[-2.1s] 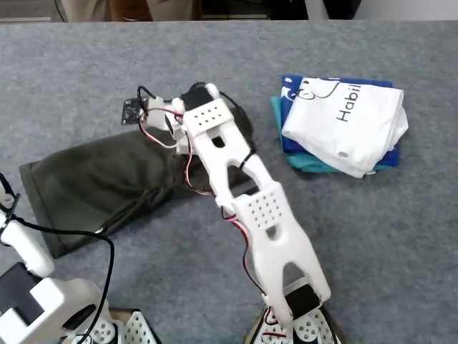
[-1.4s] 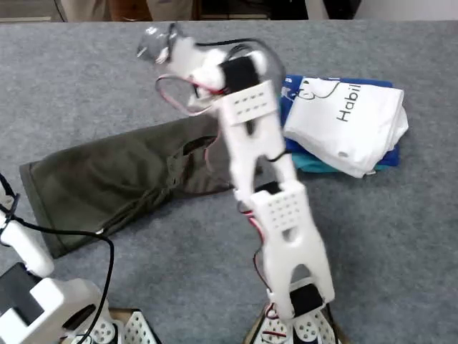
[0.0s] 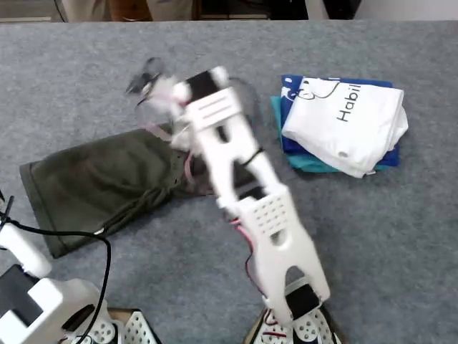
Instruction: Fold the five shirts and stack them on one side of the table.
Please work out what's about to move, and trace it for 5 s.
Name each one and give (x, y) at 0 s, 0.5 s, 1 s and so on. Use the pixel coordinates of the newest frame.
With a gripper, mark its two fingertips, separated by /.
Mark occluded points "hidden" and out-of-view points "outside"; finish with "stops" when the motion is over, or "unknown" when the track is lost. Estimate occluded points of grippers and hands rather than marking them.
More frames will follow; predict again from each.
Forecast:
olive green garment: (136, 176) (136, 176) (136, 176) (136, 175) (137, 175) (137, 175) (131, 176) (115, 178) (126, 172) (150, 164) (160, 163)
left gripper: outside outside (26, 211)/(20, 213) (44, 200)/(34, 203) (52, 200)/(44, 206) (54, 204)/(49, 209) (44, 202)/(39, 205) (16, 194)/(13, 198) (63, 173)/(59, 175) (147, 156)/(142, 155) (190, 147)/(184, 146)
right gripper: (189, 152)/(195, 148) (165, 168)/(170, 163) (162, 159)/(167, 155) (163, 160)/(169, 156) (163, 160)/(169, 156) (163, 160)/(169, 156) (163, 160)/(169, 156) (176, 131)/(184, 126) (215, 83)/(225, 75) (271, 54)/(282, 45) (294, 47)/(306, 39)

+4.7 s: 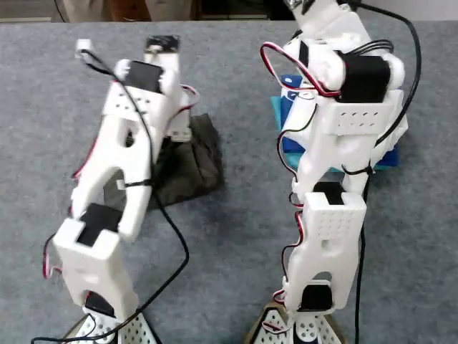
left gripper: (176, 151)/(170, 150) (200, 145)/(194, 143) (98, 102)/(84, 103) outside outside outside outside outside (87, 143)/(76, 145) (111, 153)/(102, 154) (127, 154)/(120, 154)
right gripper: (295, 47)/(306, 39) (294, 47)/(305, 39) (220, 89)/(234, 79) (161, 150)/(174, 140) (180, 173)/(190, 166) (204, 178)/(212, 173) (182, 152)/(197, 142) (198, 129)/(204, 125) (213, 110)/(223, 102) (219, 141)/(234, 131) (228, 176)/(240, 167)

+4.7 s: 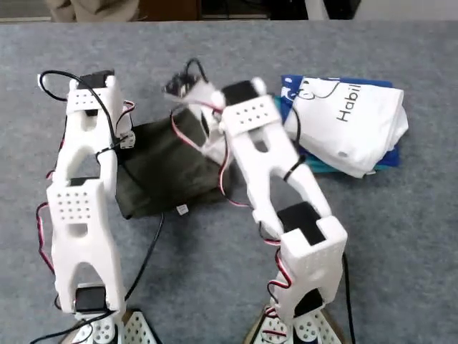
olive green garment: (166, 163) (167, 162) (168, 161) (167, 161) (167, 161) (166, 162) (177, 156) (239, 131) (321, 103) (346, 108) (355, 113)
left gripper: (127, 161)/(120, 161) (126, 150)/(119, 150) (125, 139)/(118, 139) (78, 159)/(71, 161) (39, 206)/(33, 210) (39, 209)/(33, 213) stops
right gripper: (220, 165)/(235, 155) (233, 183)/(244, 176) (247, 201)/(253, 196) (240, 218)/(255, 209) (198, 181)/(220, 180) (191, 170)/(203, 169) (213, 152)/(222, 151) (276, 126)/(285, 126) (357, 104)/(365, 106) (393, 115)/(401, 118) (402, 123)/(412, 126)

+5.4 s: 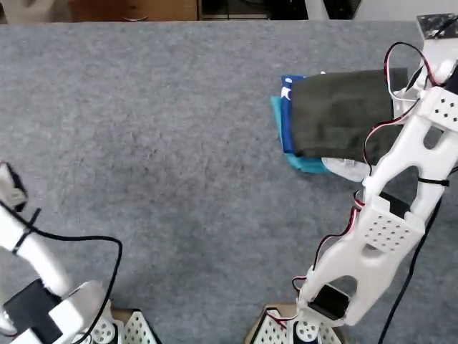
red garment: hidden hidden hidden hidden (97, 201) (89, 206) (80, 214) (80, 214) (124, 193) (143, 188) (143, 188)
left gripper: (23, 208)/(17, 211) outside outside outside (99, 179)/(93, 176) (83, 197)/(74, 192) outside outside outside outside outside
right gripper: (399, 124)/(418, 130) (384, 117)/(401, 123) (362, 113)/(379, 117) (337, 109)/(355, 111) (311, 104)/(328, 103) (180, 130)/(197, 120) (110, 195)/(123, 181) (120, 216)/(126, 211) (195, 158)/(201, 154) (222, 141)/(238, 135) (140, 191)/(153, 180)

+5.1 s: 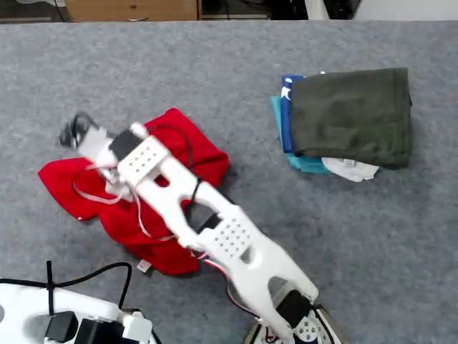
red garment: (143, 188) (119, 180) (87, 165) (85, 173) (107, 182) (122, 187) (148, 192) stops
left gripper: outside outside outside outside outside outside (16, 218)/(9, 212) (20, 218)/(12, 212) (23, 222)/(15, 216) (24, 234)/(17, 229) (24, 234)/(17, 229)
right gripper: (123, 201)/(137, 188) (98, 172)/(103, 166) (64, 133)/(69, 128) (80, 133)/(86, 128) (172, 158)/(179, 154) (191, 186)/(199, 183) (206, 203)/(217, 198) (171, 187)/(183, 178) (144, 176)/(159, 165) (152, 184)/(166, 173) (156, 182)/(163, 176)

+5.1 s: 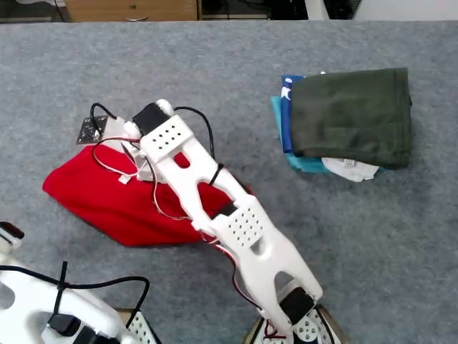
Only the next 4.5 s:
red garment: (148, 192) (149, 189) (161, 182) (170, 178) stops
left gripper: (24, 234)/(17, 229) (26, 232)/(19, 227) (75, 176)/(70, 171) (102, 144)/(92, 142) (108, 134)/(98, 134) (114, 124)/(104, 126) (115, 119)/(104, 124) (111, 117)/(102, 124) (108, 115)/(99, 125) (109, 138)/(103, 136)
right gripper: (157, 182)/(162, 177) (160, 146)/(166, 141) (183, 111)/(190, 107) (222, 93)/(228, 89) stops

